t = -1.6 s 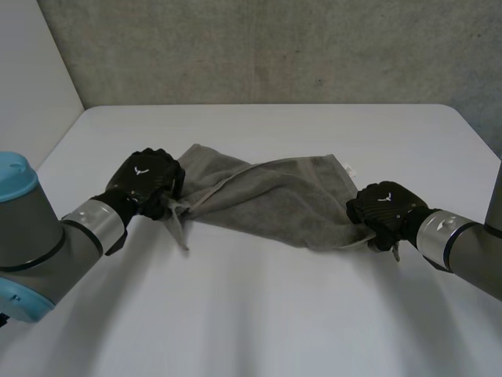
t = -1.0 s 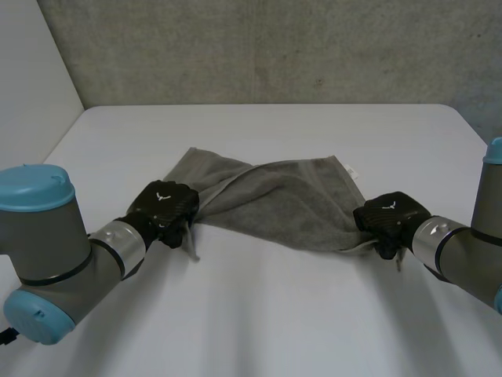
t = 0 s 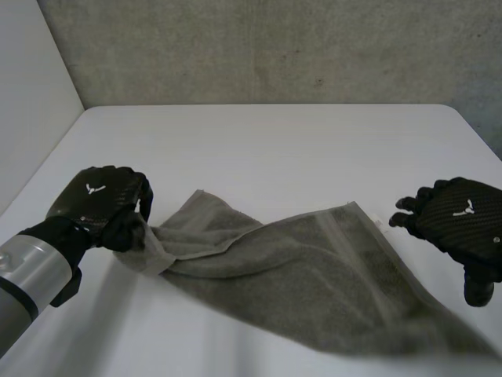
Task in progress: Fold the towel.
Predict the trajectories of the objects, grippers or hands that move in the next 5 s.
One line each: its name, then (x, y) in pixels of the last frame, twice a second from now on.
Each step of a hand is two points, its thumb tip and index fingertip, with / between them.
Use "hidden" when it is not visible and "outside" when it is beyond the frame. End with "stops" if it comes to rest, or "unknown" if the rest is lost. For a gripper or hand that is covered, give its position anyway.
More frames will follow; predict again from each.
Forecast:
gray towel: (302, 279) (302, 280) (302, 281) (302, 281) (302, 281) (303, 280) (289, 213) (264, 128) (255, 165) (247, 194) (249, 195)
left robot hand: (138, 240)/(144, 222) (145, 230)/(151, 214) (149, 225)/(155, 209) (149, 225)/(155, 209) (149, 225)/(155, 209) (148, 221)/(155, 205) (141, 140)/(149, 125) (132, 63)/(145, 46) (136, 158)/(157, 130) (142, 236)/(167, 201) (151, 248)/(168, 223)
right robot hand: (477, 302)/(391, 223) (404, 254)/(353, 199) (358, 224)/(332, 192) (351, 225)/(333, 204) (348, 228)/(330, 205) (349, 219)/(333, 201) (366, 123)/(348, 115) (383, 45)/(363, 41) (379, 156)/(358, 145) (379, 244)/(357, 226) (392, 235)/(373, 214)

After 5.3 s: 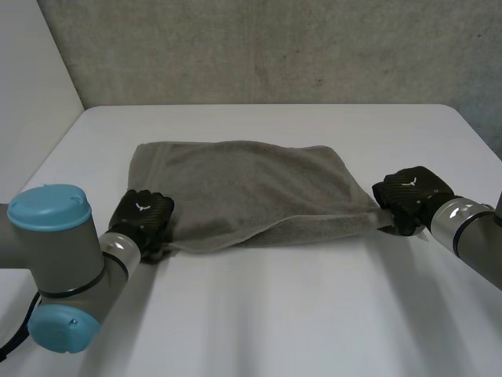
gray towel: (249, 195) (255, 203) (261, 211) (251, 115) (255, 124) (259, 187) (267, 192) (269, 191) (280, 184) (282, 192) (278, 200)
left robot hand: (157, 255)/(168, 236) (141, 231)/(152, 213) (124, 206)/(135, 190) (84, 102)/(96, 90) (135, 135)/(147, 123) (127, 249)/(151, 210) (144, 246)/(166, 204) (165, 246)/(183, 218) (161, 215)/(177, 193) (162, 223)/(179, 201) (163, 217)/(188, 183)
right robot hand: (400, 229)/(383, 207) (405, 212)/(385, 193) (410, 194)/(387, 179) outside (384, 143)/(362, 127) (420, 207)/(395, 184) (433, 216)/(413, 196) (432, 209)/(414, 189) (440, 192)/(422, 171) (436, 196)/(416, 176) (429, 207)/(409, 188)

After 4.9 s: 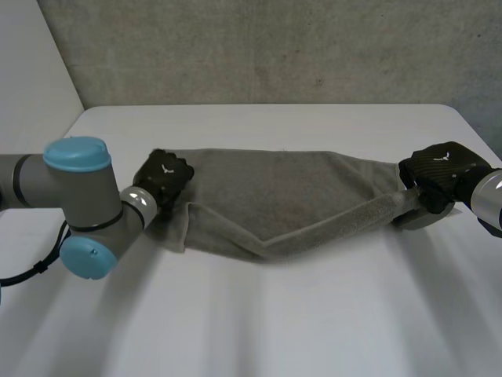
gray towel: (278, 200) (278, 200) (278, 201) (278, 201) (278, 202) (278, 202) (283, 188) (288, 181) (282, 114) (269, 87) (267, 168)
left robot hand: (163, 214)/(188, 179) (165, 229)/(185, 196) (181, 258)/(194, 221) (175, 250)/(187, 218) (169, 242)/(180, 215) (163, 234)/(173, 212) (143, 194)/(152, 172) (112, 165)/(121, 143) outside outside (130, 159)/(139, 142)
right robot hand: (429, 207)/(409, 188) (429, 209)/(410, 189) (427, 213)/(407, 193) (426, 214)/(407, 194) (426, 215)/(406, 195) (426, 216)/(406, 196) (441, 192)/(420, 172) (468, 155)/(446, 134) outside outside (415, 170)/(393, 152)

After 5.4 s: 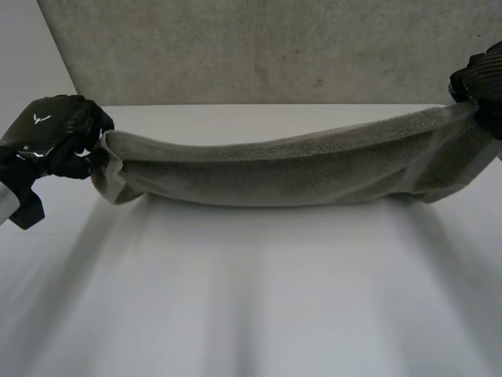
gray towel: (298, 168) (287, 171) (275, 175) (277, 183) (276, 147) (275, 132) (286, 201) (276, 207) (269, 216) stops
left robot hand: (100, 160)/(109, 140) (106, 143)/(114, 123) (111, 126)/(119, 107) (110, 116)/(118, 96) (103, 67)/(113, 55) (106, 73)/(117, 66) (113, 171)/(122, 153) (129, 168)/(136, 151) (143, 168)/(151, 135) (140, 186)/(157, 138) (140, 217)/(162, 172)
right robot hand: (482, 122)/(460, 102) (471, 130)/(448, 112) (459, 139)/(435, 122) (460, 131)/(436, 115) (457, 76)/(435, 63) (450, 76)/(429, 65) (465, 172)/(443, 157) (435, 172)/(414, 156) (410, 164)/(383, 131) (404, 184)/(365, 134) (401, 241)/(356, 189)

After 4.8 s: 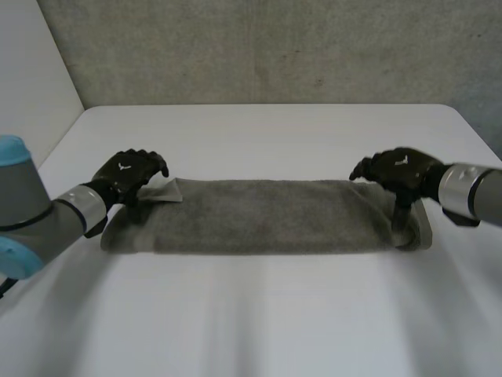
gray towel: (268, 217) (268, 216) (268, 216) (268, 215) (278, 216) (302, 217) (319, 218) (304, 219) (278, 230) stops
left robot hand: (136, 219)/(166, 175) (146, 213)/(156, 168) (141, 219)/(152, 173) (136, 226)/(148, 178) (131, 231)/(144, 181) (125, 232)/(138, 181) (121, 222)/(133, 169) (134, 186)/(143, 127) (184, 217)/(200, 162) (209, 280)/(234, 235) (206, 289)/(230, 250)
right robot hand: (398, 229)/(351, 178) (406, 259)/(362, 204) (415, 256)/(382, 210) (425, 253)/(402, 216) (442, 245)/(426, 216) (472, 231)/(456, 205) (461, 205)/(446, 182) (328, 164)/(307, 133) (349, 231)/(311, 172) (369, 276)/(333, 215) (369, 276)/(333, 215)

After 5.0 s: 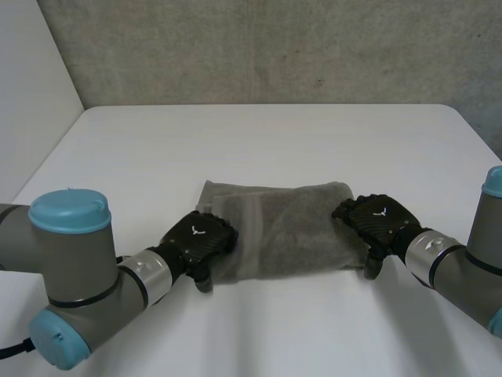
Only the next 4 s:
gray towel: (278, 230) (267, 215) (274, 224) (290, 230) (294, 237) (264, 242) stops
left robot hand: (206, 289)/(230, 250) (217, 154)/(230, 137) (193, 243)/(217, 199) (179, 256)/(203, 198) (182, 210)/(196, 148) (201, 187)/(205, 124) (250, 268)/(254, 215) (228, 190)/(231, 125) (140, 148)/(148, 74)
right robot hand: (369, 276)/(333, 215) (369, 273)/(333, 212) (366, 273)/(336, 225) (384, 254)/(361, 229) (353, 251)/(327, 226) (252, 269)/(212, 228) (314, 260)/(282, 200) (354, 167)/(337, 90) (417, 128)/(413, 42)

